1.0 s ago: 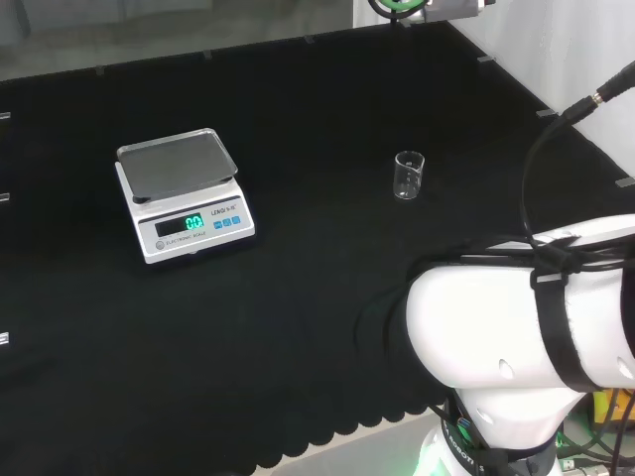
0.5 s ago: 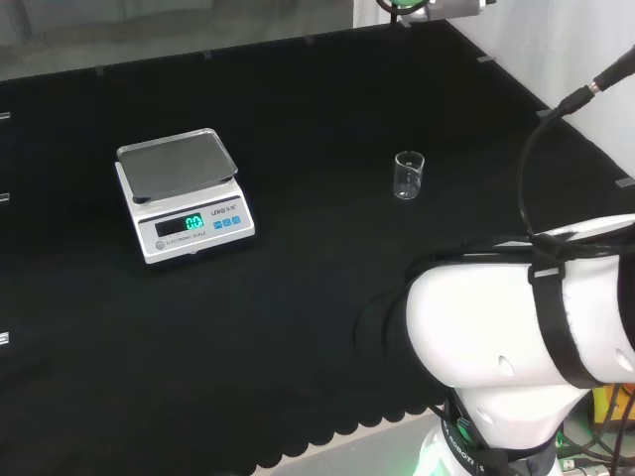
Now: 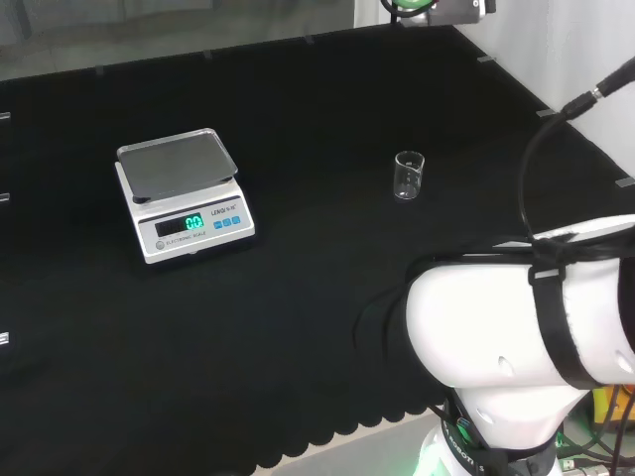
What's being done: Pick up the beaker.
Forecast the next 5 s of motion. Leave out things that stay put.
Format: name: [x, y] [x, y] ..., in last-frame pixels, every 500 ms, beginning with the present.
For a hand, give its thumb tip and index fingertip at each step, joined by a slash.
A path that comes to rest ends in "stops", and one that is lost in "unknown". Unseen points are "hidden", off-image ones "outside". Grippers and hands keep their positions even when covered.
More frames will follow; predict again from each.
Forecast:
white robot hand: outside [316, 4]/[357, 0] [320, 30]/[358, 4] [327, 62]/[365, 25] [338, 86]/[380, 53] [349, 105]/[388, 77] [360, 121]/[398, 97] [367, 134]/[405, 113] [368, 149]/[405, 128] [371, 166]/[406, 139] [378, 178]/[406, 148]

